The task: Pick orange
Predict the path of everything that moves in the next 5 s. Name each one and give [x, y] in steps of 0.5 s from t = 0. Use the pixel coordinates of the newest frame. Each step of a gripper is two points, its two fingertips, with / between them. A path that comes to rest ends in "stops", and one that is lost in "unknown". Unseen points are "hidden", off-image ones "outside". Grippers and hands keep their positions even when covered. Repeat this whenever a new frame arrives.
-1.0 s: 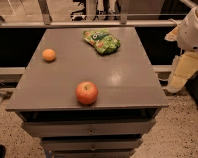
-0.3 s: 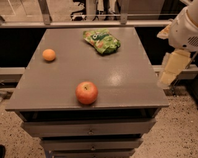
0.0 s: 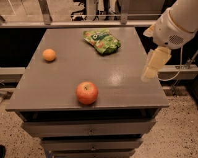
small orange: [49, 55] [49, 55] [49, 55] [49, 55] [49, 55] [49, 55] [49, 55] [49, 55] [49, 55] [50, 54] [53, 49]
robot gripper: [144, 80]/[144, 34] [121, 74]/[123, 31] [120, 73]/[122, 30] [103, 64]/[110, 27] [76, 53]/[88, 25] [56, 56]/[70, 31] [45, 61]/[58, 37] [40, 61]/[52, 40] [37, 64]/[48, 44] [41, 60]/[48, 47] [46, 54]/[51, 44]

